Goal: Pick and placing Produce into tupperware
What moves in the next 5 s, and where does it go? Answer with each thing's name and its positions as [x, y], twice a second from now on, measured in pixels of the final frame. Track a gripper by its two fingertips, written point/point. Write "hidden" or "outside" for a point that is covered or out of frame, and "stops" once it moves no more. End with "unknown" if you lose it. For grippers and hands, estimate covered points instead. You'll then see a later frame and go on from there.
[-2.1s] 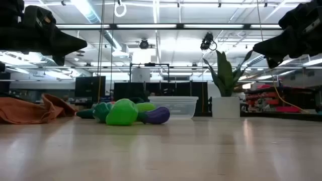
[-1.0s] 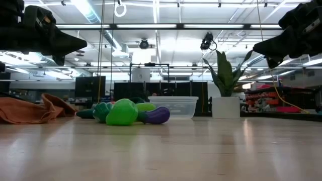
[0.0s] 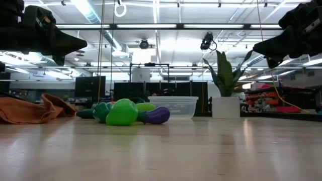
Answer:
robot's left gripper: [86, 46]/[86, 44] [86, 45]/[86, 44] [86, 46]/[86, 44] [86, 46]/[86, 44] [86, 45]/[86, 45] [86, 45]/[86, 45] [87, 40]/[87, 39] [87, 38]/[87, 36] [84, 21]/[83, 19] [91, 8]/[91, 7] [113, 12]/[114, 11]
robot's right gripper: [255, 48]/[255, 48] [255, 48]/[255, 48] [255, 48]/[255, 48] [255, 48]/[255, 48] [255, 48]/[255, 48] [255, 48]/[255, 48] [251, 33]/[251, 33] [250, 26]/[250, 26] [243, 15]/[243, 15] outside outside

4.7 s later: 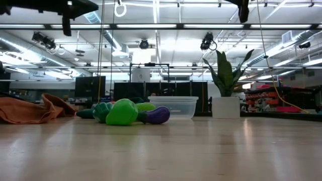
robot's left gripper: [100, 9]/[100, 7] [119, 7]/[120, 6] [110, 22]/[110, 22] [108, 40]/[108, 40] [107, 41]/[109, 39] [97, 46]/[108, 39] [91, 71]/[113, 69] [85, 93]/[113, 94] [95, 94]/[121, 93] [99, 93]/[124, 92] [93, 93]/[118, 93]

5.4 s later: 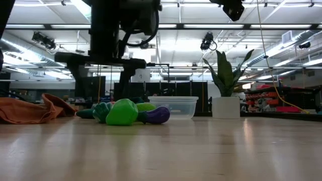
dark green toy bell pepper: [104, 113] [104, 113] [104, 113] [104, 113] [104, 113] [108, 111] [115, 104] [122, 97] [140, 81] [158, 72] [163, 72]
robot's left gripper: [84, 100]/[117, 103] [82, 111]/[118, 115] [88, 116]/[121, 120] [91, 117]/[120, 120] [91, 118]/[120, 120] [95, 118]/[120, 120] [97, 118]/[120, 119] [108, 111]/[131, 112] [133, 86]/[152, 82] [156, 79]/[172, 72] [158, 80]/[170, 75]

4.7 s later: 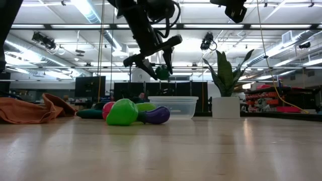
dark green toy bell pepper: [163, 72] [164, 72] [164, 82] [164, 92] [166, 99] [165, 103] [165, 107] [164, 110] stops
robot's left gripper: [158, 79]/[172, 74] [161, 77]/[172, 73] [161, 80]/[171, 77] [164, 91]/[173, 89] [167, 97]/[176, 96] [167, 98]/[174, 99] [164, 104]/[170, 105] [163, 105]/[170, 106] [164, 94]/[172, 93] [150, 74]/[159, 69] [133, 74]/[143, 69]

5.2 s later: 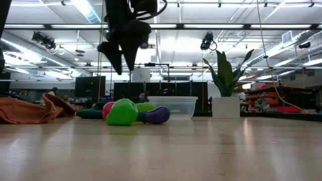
red round toy fruit: [112, 111] [112, 111] [112, 111] [112, 111] [112, 110] [117, 110] [119, 110] [118, 110] [119, 110] [118, 110] [116, 110]
robot's left gripper: [119, 75]/[131, 71] [109, 73]/[129, 70] [106, 72]/[126, 72] [104, 80]/[126, 80] [92, 107]/[123, 106] [104, 107]/[132, 103] [105, 107]/[134, 103] [107, 108]/[136, 102] [104, 108]/[133, 103] [102, 108]/[132, 104] [101, 107]/[128, 104]

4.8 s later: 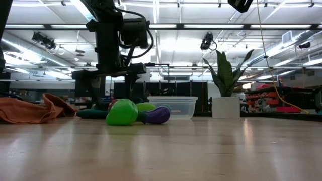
red round toy fruit: [117, 110] [114, 110] [115, 109] [118, 109] [121, 108] [127, 104] [143, 86] [154, 74] [161, 77] [163, 84] [162, 91]
robot's left gripper: [100, 108]/[128, 104] [101, 108]/[128, 105] [105, 118]/[132, 115] [108, 118]/[131, 115] [117, 117]/[135, 114] [121, 116]/[138, 112] [141, 94]/[156, 89] [155, 77]/[167, 71] [163, 78]/[173, 73] [163, 88]/[172, 84] [163, 94]/[172, 92]

